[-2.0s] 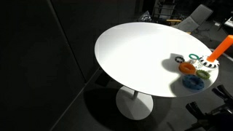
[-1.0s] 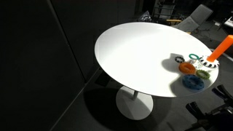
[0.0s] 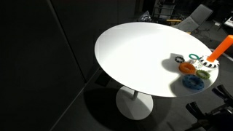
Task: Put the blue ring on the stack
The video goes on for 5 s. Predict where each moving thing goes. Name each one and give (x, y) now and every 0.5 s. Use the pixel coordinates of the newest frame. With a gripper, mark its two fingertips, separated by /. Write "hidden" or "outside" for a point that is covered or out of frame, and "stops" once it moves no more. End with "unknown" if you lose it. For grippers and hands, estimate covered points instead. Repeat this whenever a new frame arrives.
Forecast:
gripper: outside/(217, 30) (232, 23)/(216, 31) outside/(218, 39) outside/(220, 50) outside/(222, 58) (232, 51)/(220, 59) (222, 58)/(211, 65) (215, 66)/(205, 73) (210, 70)/(200, 77) (207, 73)/(198, 80) (206, 75)/(198, 81)

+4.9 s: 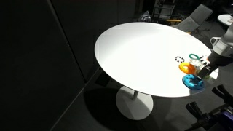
blue ring: (193, 82) (196, 81) (196, 78) (195, 79) (194, 80) (194, 80) (194, 80) (194, 80) (194, 80) (194, 79) (194, 76)
gripper: (207, 75)/(198, 81) (202, 77)/(198, 80) (201, 76)/(198, 78) (200, 71)/(200, 71) (202, 68)/(200, 69) (206, 66)/(198, 71) (208, 70)/(199, 77) (205, 71)/(197, 78) (202, 71)/(195, 78) (197, 74)/(194, 77) (197, 73)/(194, 76)

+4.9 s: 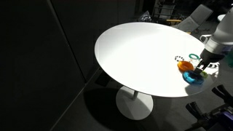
blue ring: (193, 78) (197, 69) (201, 59) (209, 46) (218, 36) (226, 31) (232, 30) (232, 33) (232, 34) stops
gripper: (197, 73)/(194, 76) (198, 67)/(195, 70) (205, 56)/(202, 59) (215, 42)/(211, 45) (225, 32)/(220, 35) outside/(230, 31) outside outside outside outside outside

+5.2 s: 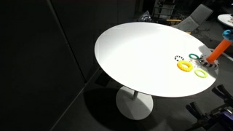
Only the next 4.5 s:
blue ring: (232, 36) (231, 38) (231, 38) (221, 48) (211, 57) stops
gripper: outside outside outside/(232, 37) outside/(232, 36) outside/(231, 33) outside/(231, 32) outside/(229, 35) outside/(222, 37) outside/(227, 45) outside

